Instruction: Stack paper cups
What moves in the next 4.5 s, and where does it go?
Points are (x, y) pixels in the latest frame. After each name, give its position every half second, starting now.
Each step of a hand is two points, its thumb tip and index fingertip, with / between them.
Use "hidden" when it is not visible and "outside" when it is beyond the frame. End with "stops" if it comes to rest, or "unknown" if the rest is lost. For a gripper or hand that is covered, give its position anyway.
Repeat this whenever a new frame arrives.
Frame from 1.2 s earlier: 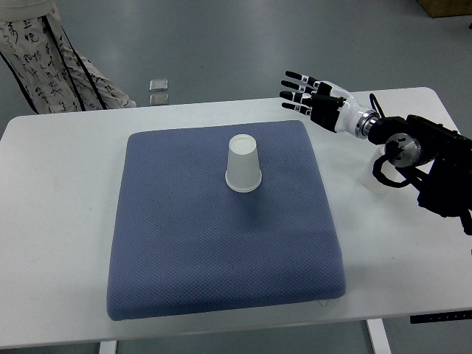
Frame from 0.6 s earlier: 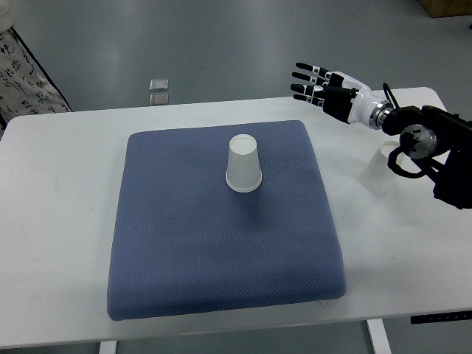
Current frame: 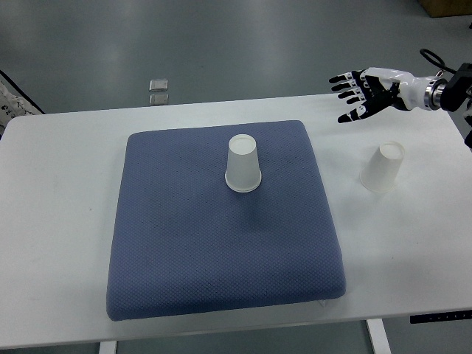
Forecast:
white paper cup: (382, 167) (382, 167) (382, 167) (345, 154) (297, 137) (250, 121) (242, 126) (243, 135) (243, 155) (243, 160)
black and white robot hand: (339, 120)/(330, 80) (380, 158)/(360, 120) (390, 170)/(371, 141) (354, 157)/(334, 132) (308, 138)/(285, 115) (262, 120)/(236, 99) (253, 126)/(227, 106) (255, 137)/(226, 114) (257, 136)/(225, 95) (260, 108)/(260, 76)

